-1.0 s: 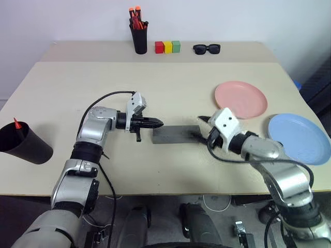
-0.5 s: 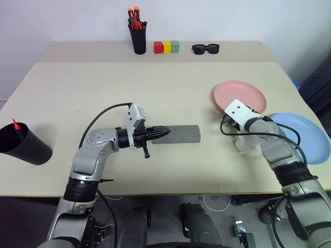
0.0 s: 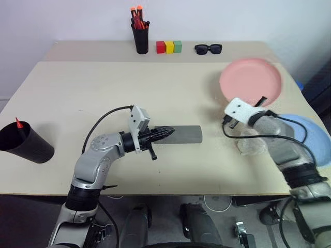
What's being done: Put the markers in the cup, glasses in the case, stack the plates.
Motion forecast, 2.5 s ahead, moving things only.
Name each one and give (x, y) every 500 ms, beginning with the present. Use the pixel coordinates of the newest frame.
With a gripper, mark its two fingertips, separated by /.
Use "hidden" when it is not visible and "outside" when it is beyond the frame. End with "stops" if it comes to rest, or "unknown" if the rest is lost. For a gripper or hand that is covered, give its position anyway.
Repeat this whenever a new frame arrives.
pink plate: (251, 83) (303, 116) (301, 137) stops
crumpled white tissue: (249, 143) (249, 143) (253, 142) (270, 137) (287, 132) (299, 134)
left gripper: (175, 129)/(174, 130) (186, 131)/(185, 133) (185, 131)/(184, 133) (183, 128)/(182, 129) (181, 124)/(181, 125) (173, 118)/(173, 120)
right gripper: (239, 102)/(237, 106) (283, 126)/(277, 133) (282, 121)/(264, 137) (287, 122)/(272, 136) (292, 123)/(281, 135) (296, 115)/(284, 122)

